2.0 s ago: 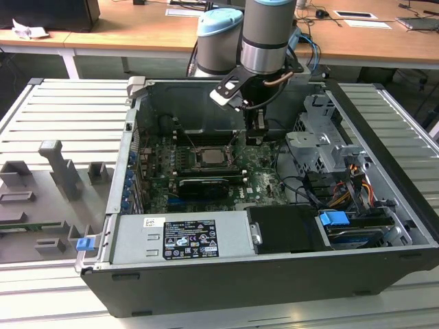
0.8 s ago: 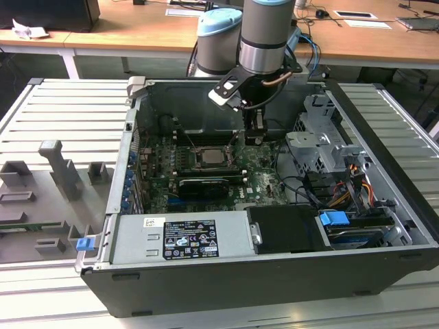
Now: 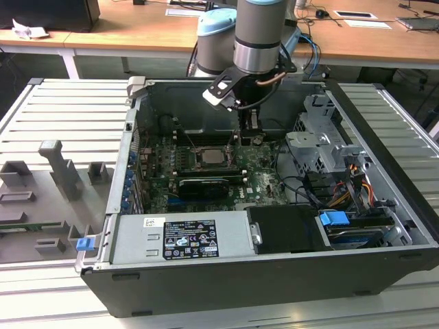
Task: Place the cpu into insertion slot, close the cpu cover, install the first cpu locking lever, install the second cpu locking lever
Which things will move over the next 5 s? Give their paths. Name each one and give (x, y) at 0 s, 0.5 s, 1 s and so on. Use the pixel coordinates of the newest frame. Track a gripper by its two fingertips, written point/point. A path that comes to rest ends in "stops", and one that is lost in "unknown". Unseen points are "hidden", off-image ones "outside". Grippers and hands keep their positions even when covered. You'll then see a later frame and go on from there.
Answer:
metal CPU socket cover: (233, 146) (232, 145) (230, 145) (229, 145) (228, 145) (225, 146) (217, 154) (213, 157) stops
gripper: (245, 146)/(245, 146) (242, 146)/(242, 146) (241, 146)/(240, 146) (239, 147)/(239, 146) (238, 147)/(238, 146) (237, 147)/(237, 146) (235, 147)/(235, 146) (233, 147)/(233, 146) (229, 148)/(229, 147) (224, 148)/(224, 148) (216, 149)/(216, 148)

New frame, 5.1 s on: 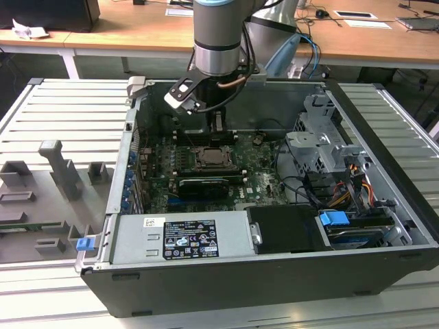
gripper: (215, 149)/(215, 148) (212, 149)/(212, 149) (210, 148)/(210, 147) (210, 146)/(210, 146) (211, 144)/(210, 144) (211, 142)/(211, 142) stops

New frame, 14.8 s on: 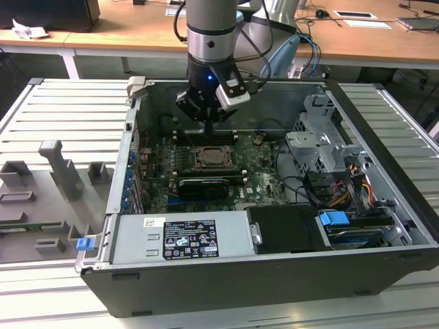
gripper: (209, 137)/(208, 137) (208, 137)/(208, 137) (208, 137)/(208, 137) (208, 137)/(208, 137) (208, 137)/(207, 137) (208, 137)/(207, 137) (207, 137)/(207, 137) (207, 137)/(207, 137) (203, 137)/(202, 137) (197, 137)/(197, 137) (193, 137)/(193, 137)

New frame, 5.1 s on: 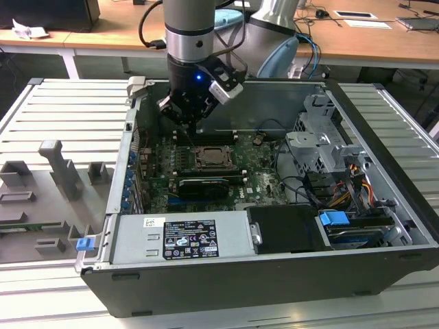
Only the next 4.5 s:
gripper: (191, 137)/(191, 138) (188, 138)/(188, 138) (189, 139)/(188, 139) (189, 140)/(189, 140) (189, 140)/(189, 140) (181, 140)/(181, 140) (177, 139)/(177, 139) (176, 138)/(176, 138) (176, 136)/(176, 136) (178, 135)/(178, 135)

